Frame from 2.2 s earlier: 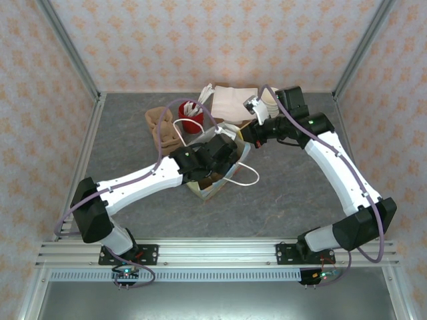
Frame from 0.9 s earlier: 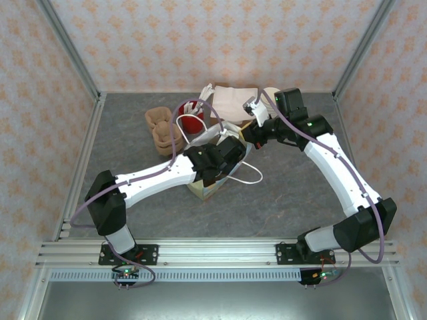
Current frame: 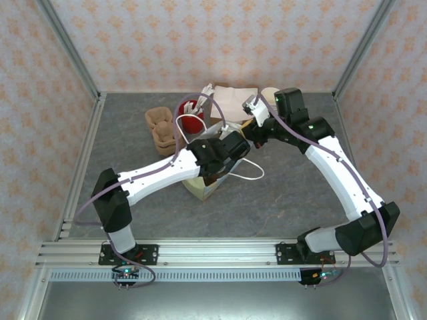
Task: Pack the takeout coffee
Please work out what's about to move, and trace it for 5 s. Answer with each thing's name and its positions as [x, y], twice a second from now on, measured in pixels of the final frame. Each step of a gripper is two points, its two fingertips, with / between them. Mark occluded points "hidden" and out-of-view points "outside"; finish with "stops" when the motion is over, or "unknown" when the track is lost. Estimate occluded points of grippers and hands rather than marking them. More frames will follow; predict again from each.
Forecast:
robot's left gripper: [214, 149]/[229, 156] [216, 150]/[230, 157] [216, 152]/[230, 159] [215, 152]/[229, 159] [214, 149]/[229, 155] [213, 151]/[228, 158] [217, 155]/[231, 162] [218, 158]/[232, 164] [218, 157]/[232, 163] [219, 156]/[233, 162] [217, 154]/[236, 163]
robot's right gripper: [241, 130]/[241, 130] [242, 131]/[242, 131] [242, 133]/[242, 133] [243, 134]/[243, 134] [245, 134]/[245, 134] [246, 134]/[246, 134] [246, 137]/[246, 137] [247, 138]/[247, 138] [245, 136]/[247, 134] [250, 131]/[254, 128] [250, 129]/[258, 124]

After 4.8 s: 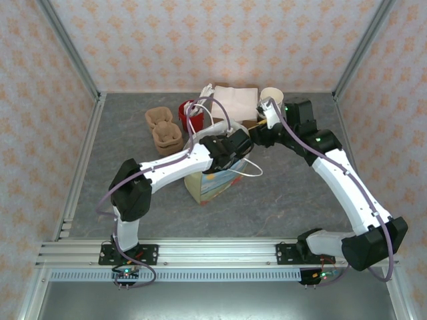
paper bag with white handles: [216, 163] [216, 164] [217, 165] [219, 165] [220, 166] [220, 166] [220, 166] [220, 166] [222, 171] [224, 176] [210, 171]
green coffee cup with black lid: hidden hidden hidden hidden [228, 167] [228, 167] [228, 167] [228, 167] [228, 170] [228, 173] [217, 168]
robot's left gripper: [218, 155]/[234, 162] [214, 155]/[236, 165] [217, 154]/[240, 164] [217, 151]/[240, 161] [216, 144]/[241, 153] [218, 127]/[245, 136] [193, 106]/[219, 114] [203, 129]/[222, 137] [212, 147]/[223, 150] [212, 156]/[228, 156] [208, 137]/[229, 137]
robot's right gripper: [250, 131]/[256, 127] [248, 128]/[256, 124] [247, 131]/[255, 126] [245, 135]/[253, 130] [245, 136]/[253, 131] [246, 122]/[255, 117] [245, 117]/[256, 112] [248, 118]/[260, 113] stops

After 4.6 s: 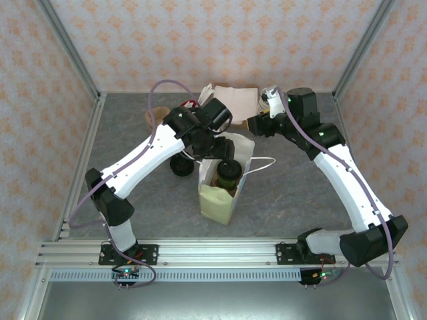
paper bag with white handles: [224, 177] [207, 170] [196, 165] [196, 163] [199, 162] [205, 163] [209, 164] [213, 166] stops
green coffee cup with black lid: [228, 174] [214, 166] [205, 162] [205, 161] [207, 162] [210, 162] [212, 162] stops
robot's left gripper: [210, 156]/[228, 156] [206, 133]/[228, 133] [204, 127]/[226, 127] [162, 117]/[188, 112] [163, 155]/[189, 150] [190, 162]/[214, 157] [198, 164]/[222, 162] [185, 139]/[208, 139] [160, 88]/[182, 79] [169, 92]/[184, 89] [179, 110]/[189, 109]
robot's right gripper: [249, 120]/[261, 114] [249, 119]/[262, 114] [249, 117]/[262, 112] [237, 109]/[249, 109] [236, 113]/[250, 115] [236, 113]/[250, 117] [234, 116]/[247, 119] [232, 117]/[246, 120] [237, 113]/[251, 115] [243, 110]/[257, 113] [244, 111]/[259, 114]

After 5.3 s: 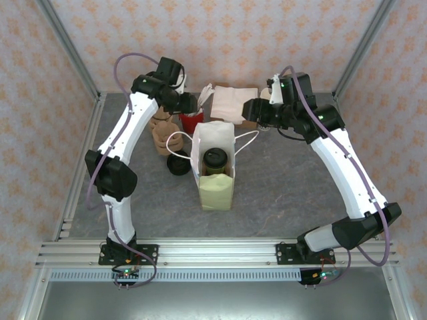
robot's left gripper: [184, 110]/[194, 109] [188, 110]/[196, 110] [185, 108]/[192, 107] [185, 111]/[192, 110] [186, 112]/[191, 112] [187, 112]/[189, 112] [183, 100]/[183, 100] [177, 94]/[177, 94] [185, 105]/[186, 105] [178, 101]/[188, 100] [175, 119]/[184, 118]

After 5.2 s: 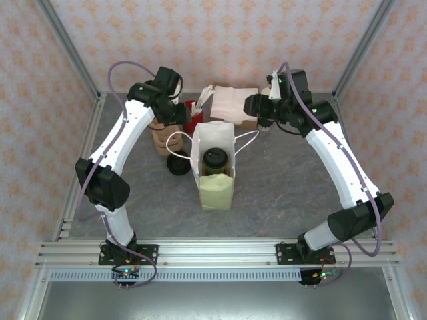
white wrapped straw: [193, 111] [193, 111] [193, 111] [193, 111] hidden [189, 109] [176, 96] [197, 119] [194, 144] [209, 160] [209, 176]
robot's left gripper: [178, 121]/[186, 120] [184, 122]/[191, 121] [182, 124]/[191, 123] [184, 123]/[191, 122] [186, 119]/[189, 119] [186, 107]/[186, 107] [169, 104]/[169, 104] [183, 127]/[183, 127] [172, 157]/[172, 157] [194, 164]/[194, 164] [190, 151]/[203, 159]
robot's right gripper: [247, 106]/[261, 109] [247, 109]/[261, 111] [247, 110]/[262, 112] [248, 110]/[263, 112] [249, 109]/[263, 112] [249, 109]/[263, 112] [243, 95]/[258, 98] [240, 85]/[254, 88] [233, 89]/[245, 91] [221, 94]/[233, 95] [217, 103]/[228, 104]

